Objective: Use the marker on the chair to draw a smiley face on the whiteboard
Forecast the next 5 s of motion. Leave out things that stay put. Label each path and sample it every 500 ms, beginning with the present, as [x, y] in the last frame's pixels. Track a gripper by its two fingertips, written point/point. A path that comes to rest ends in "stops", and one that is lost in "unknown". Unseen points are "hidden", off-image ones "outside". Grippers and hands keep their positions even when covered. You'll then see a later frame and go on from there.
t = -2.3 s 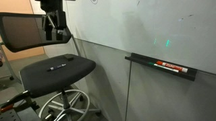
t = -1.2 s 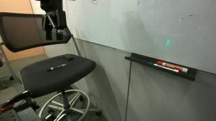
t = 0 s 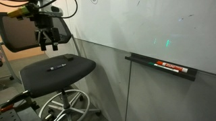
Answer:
gripper: [56, 50]/[45, 51] [49, 57]/[41, 58] [48, 61]/[41, 62] [50, 62]/[43, 62] [50, 65]/[43, 65] [51, 68]/[45, 68] [56, 65]/[49, 65] [59, 66]/[51, 66] [55, 70]/[50, 69] [53, 70]/[51, 70] [54, 68]/[52, 68]

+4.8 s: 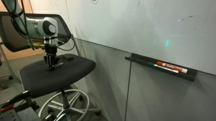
dark purple marker: [56, 67] [62, 60] [74, 51] [84, 43] [94, 35] [100, 30] [102, 30] [105, 34] [110, 34] [112, 32] [106, 30]
gripper: [53, 70]/[51, 69] [59, 63]/[57, 63] [72, 54]/[70, 54] [88, 45]/[86, 46] [98, 36]/[96, 37] [101, 31]/[99, 33] [102, 32]/[100, 33] [105, 37]/[103, 38] [111, 37]/[109, 38] [114, 34]/[112, 36] [109, 34]/[107, 36]

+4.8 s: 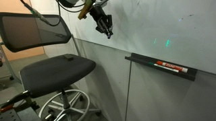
dark purple marker: [110, 33] [101, 25] [97, 23] [96, 23] [98, 24] [101, 23] [104, 23] [104, 25] [102, 25] [101, 23] [102, 21]
gripper: [112, 35]/[110, 37] [104, 28]/[101, 30] [98, 25]/[96, 26] [99, 26]/[97, 27] [100, 27]/[98, 29] [105, 24]/[103, 26] [106, 26]/[104, 28] [107, 28]/[105, 29] [103, 29]/[101, 31] [104, 25]/[101, 27] [104, 24]/[102, 26]

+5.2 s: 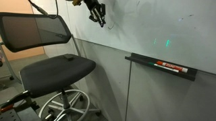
dark purple marker: [103, 21] [107, 22] [109, 21] [109, 22] [109, 24] [104, 24] [88, 27] [71, 37] [59, 50] [48, 62] [49, 65]
gripper: [105, 24]/[103, 26] [110, 24]/[108, 25] [111, 22]/[109, 24] [111, 24]/[109, 26] [111, 27]/[109, 28] [108, 26]/[106, 28] [90, 28]/[87, 30] [73, 39]/[71, 40] [62, 52]/[59, 53] [50, 64]/[47, 64] [50, 65]/[47, 66]

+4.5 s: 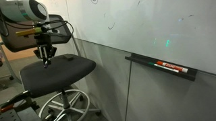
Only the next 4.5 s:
dark purple marker: [48, 63] [49, 65] [50, 67] [52, 68] stops
gripper: [50, 64]/[47, 65] [50, 65]/[47, 66] [53, 69]/[50, 69] [54, 69]/[51, 69] [54, 69]/[51, 69] [54, 69]/[51, 69] [54, 69]/[51, 69] [56, 67]/[48, 69] stops

